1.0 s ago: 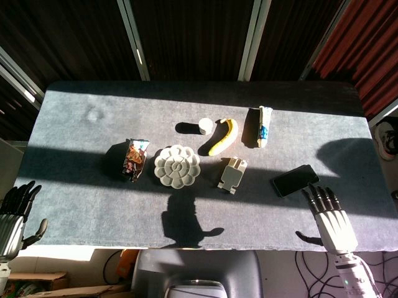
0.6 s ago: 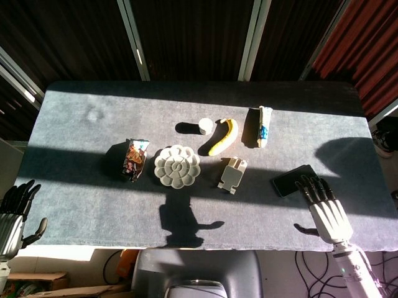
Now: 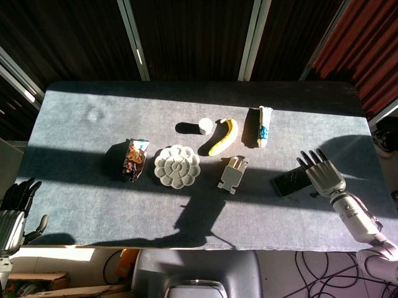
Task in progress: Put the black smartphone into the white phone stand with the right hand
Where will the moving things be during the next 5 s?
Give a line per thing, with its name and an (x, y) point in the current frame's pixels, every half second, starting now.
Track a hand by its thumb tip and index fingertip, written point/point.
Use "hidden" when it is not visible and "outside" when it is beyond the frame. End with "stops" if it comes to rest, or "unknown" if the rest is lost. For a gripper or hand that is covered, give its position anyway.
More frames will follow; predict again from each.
black smartphone: (295, 181) (295, 181) (295, 181) (295, 182) (295, 182) (295, 183) (293, 186) (290, 185) (286, 180) (282, 169) (268, 158)
left robot hand: (46, 215)/(40, 182) (46, 215)/(40, 181) (46, 215)/(40, 181) (46, 215)/(41, 182) (48, 216)/(44, 183) (50, 218)/(46, 184) (51, 218)/(47, 185) stops
right robot hand: (311, 195)/(298, 158) (307, 191)/(294, 158) (304, 194)/(294, 167) (303, 193)/(293, 168) (303, 193)/(293, 168) (303, 194)/(292, 168) (302, 195)/(290, 170) (299, 194)/(288, 169) (295, 189)/(284, 166) (294, 178)/(278, 158) (275, 168)/(253, 155)

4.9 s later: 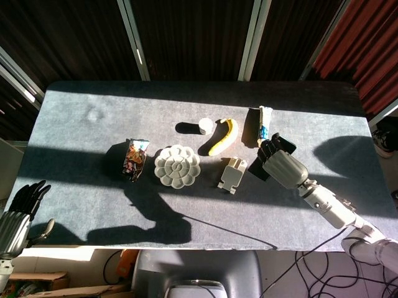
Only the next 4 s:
black smartphone: (272, 158) (248, 157) (238, 166) (233, 171) (232, 172) (233, 172) stops
right robot hand: (279, 169)/(259, 155) (261, 162)/(229, 158) (253, 170)/(222, 165) (248, 174)/(218, 169) (248, 176)/(217, 170) (249, 176)/(218, 170) (250, 175)/(216, 168) (249, 174)/(214, 165) (252, 177)/(211, 163)

